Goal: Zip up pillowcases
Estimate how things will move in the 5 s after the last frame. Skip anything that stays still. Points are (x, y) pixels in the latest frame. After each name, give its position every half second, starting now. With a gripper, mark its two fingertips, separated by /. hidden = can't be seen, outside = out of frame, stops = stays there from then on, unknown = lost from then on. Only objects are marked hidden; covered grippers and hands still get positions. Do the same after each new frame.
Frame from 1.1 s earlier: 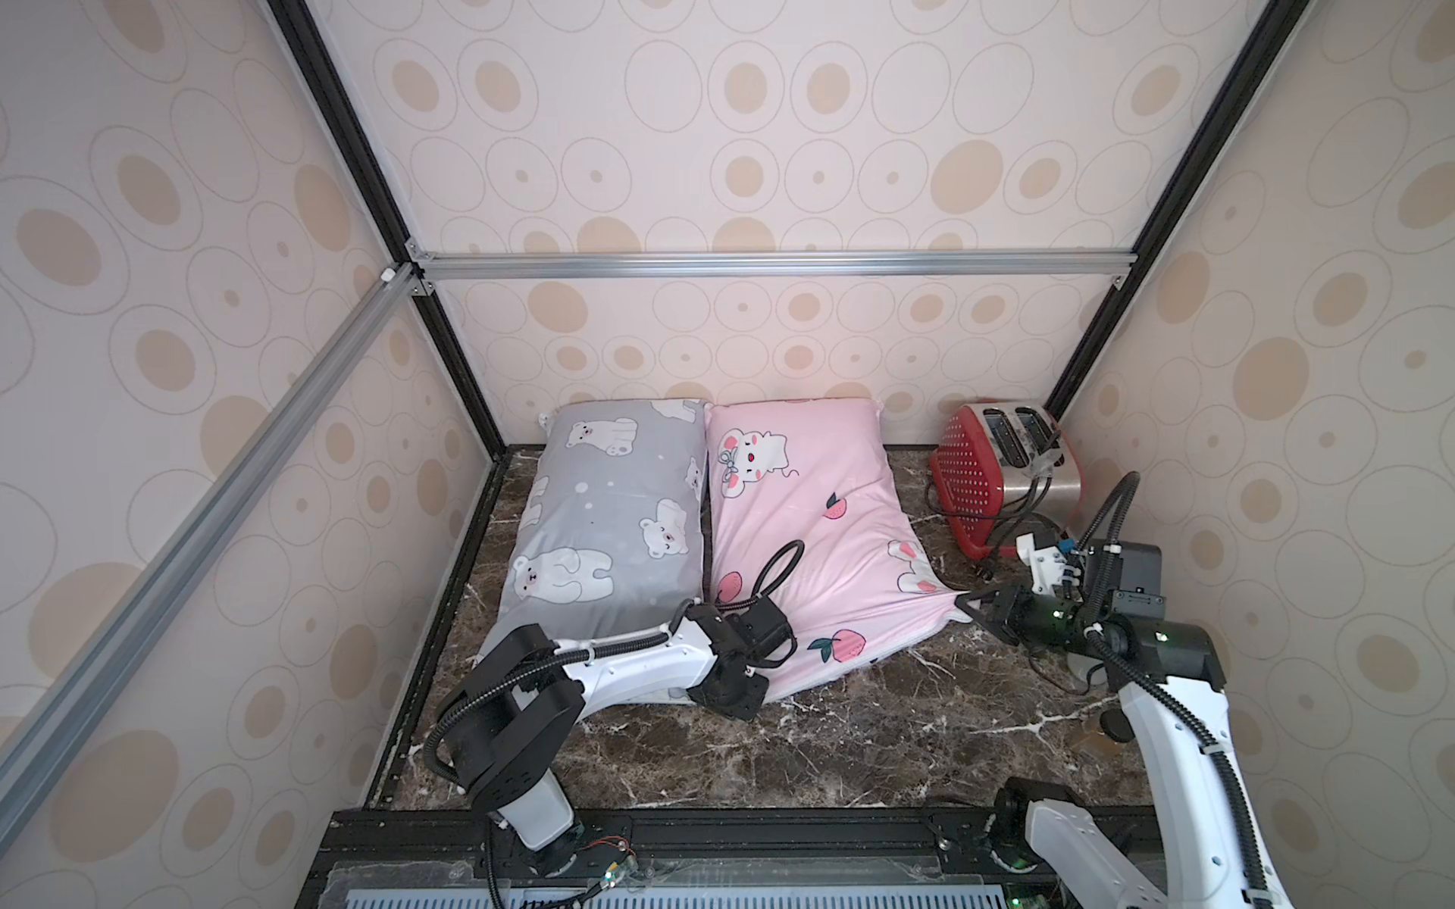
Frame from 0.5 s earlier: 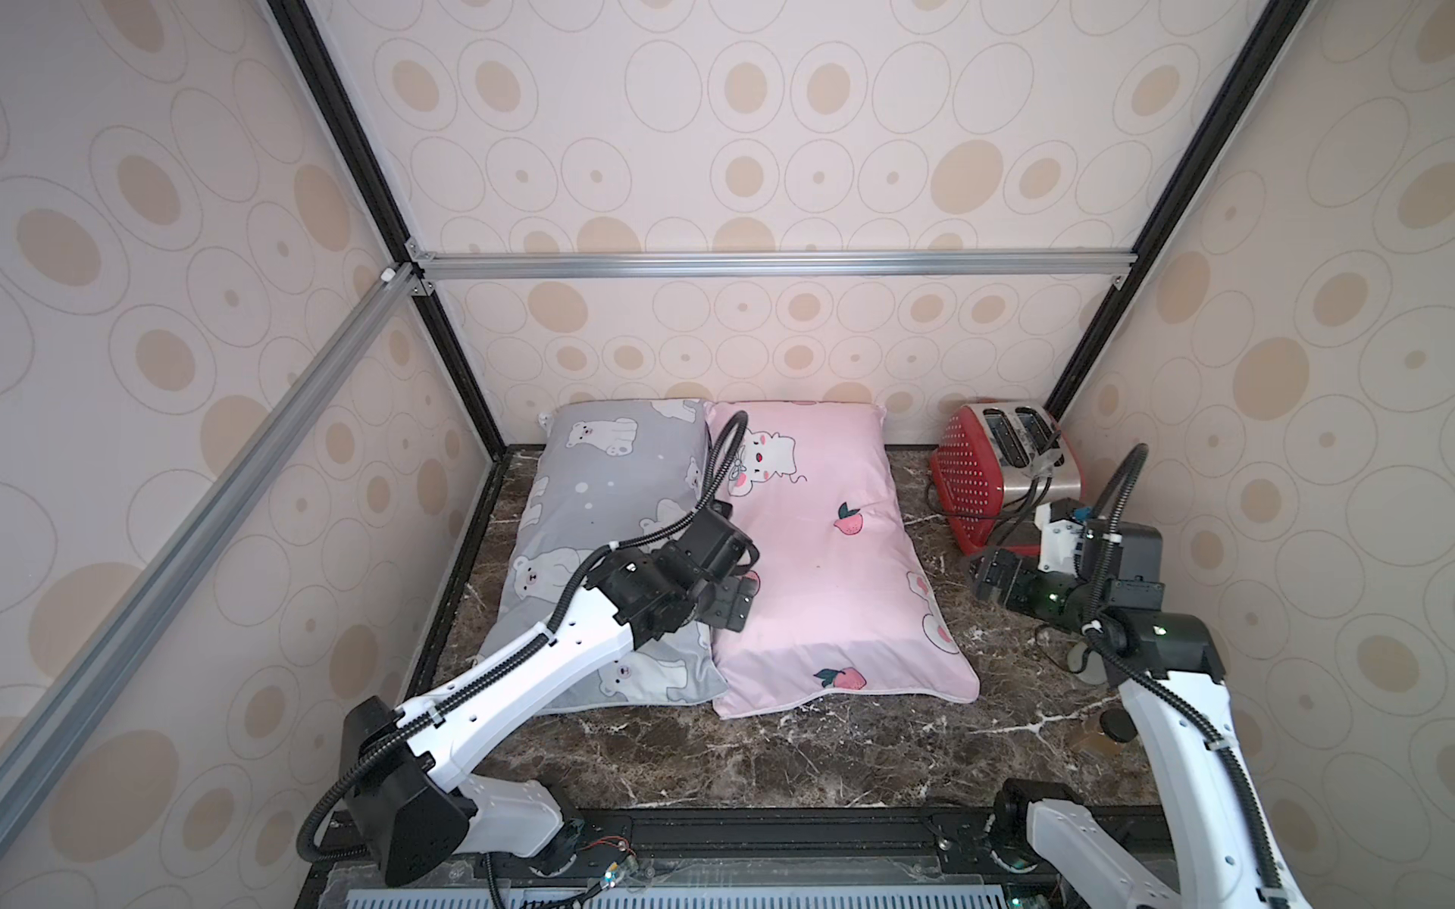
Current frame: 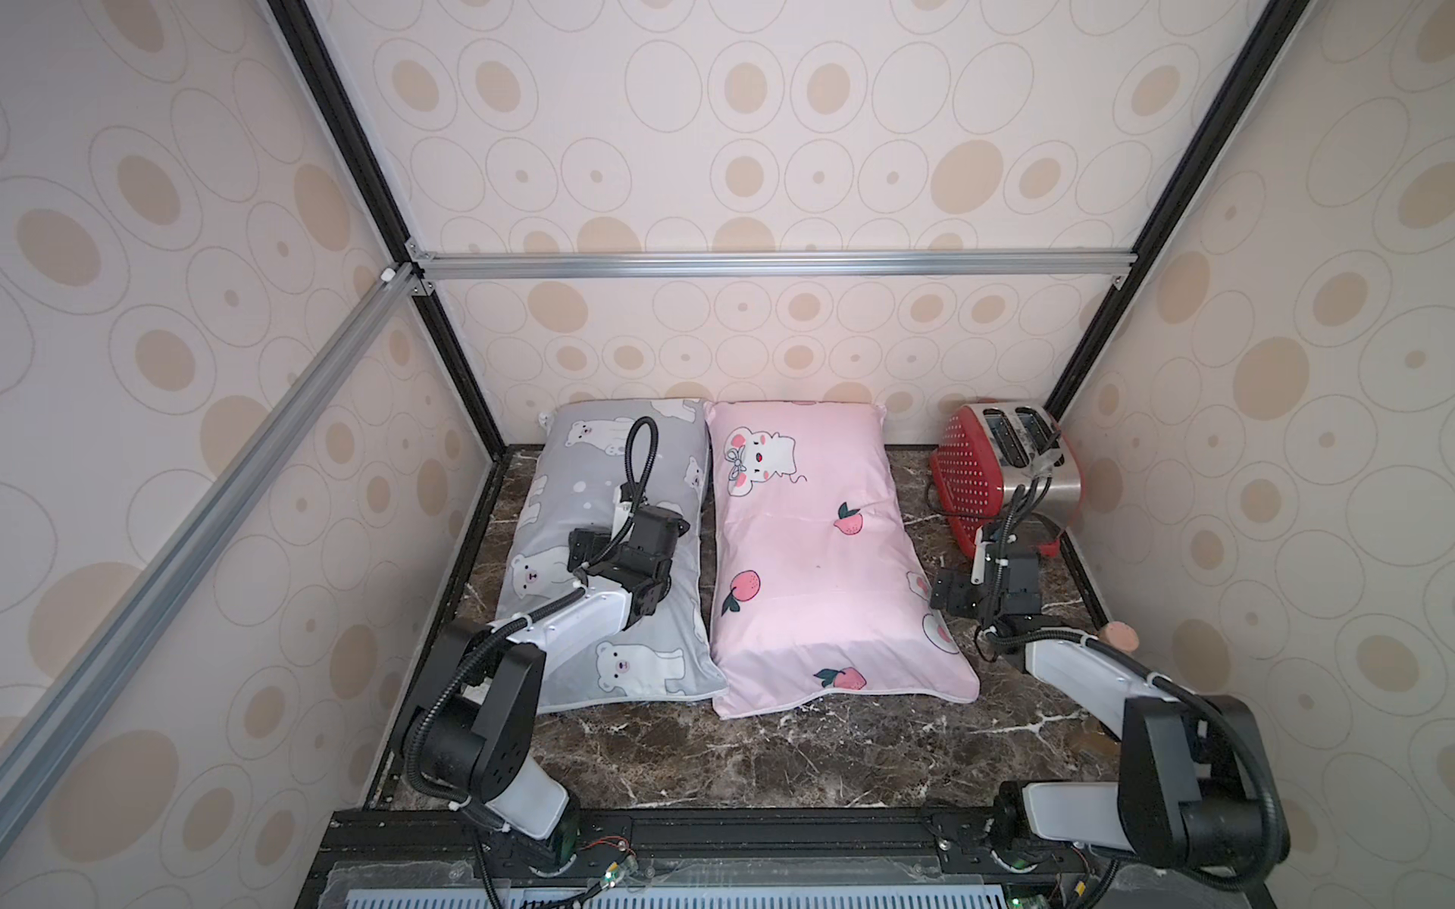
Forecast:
robot's left gripper: (572, 536)/(626, 538) (561, 523)/(616, 522) (563, 522)/(619, 520) (538, 517)/(599, 513) (528, 550)/(587, 539) (521, 549)/(579, 535) (521, 549)/(579, 535) (526, 548)/(569, 537) (544, 543)/(547, 542) (527, 549)/(558, 540) (509, 555)/(567, 538)
robot's right gripper: (946, 571)/(1003, 578) (936, 568)/(993, 570) (940, 561)/(997, 564) (940, 561)/(997, 564) (940, 561)/(997, 564) (940, 561)/(997, 564) (940, 561)/(997, 565) (962, 563)/(974, 563) (968, 563)/(968, 563) (964, 561)/(979, 563) (946, 559)/(1003, 565)

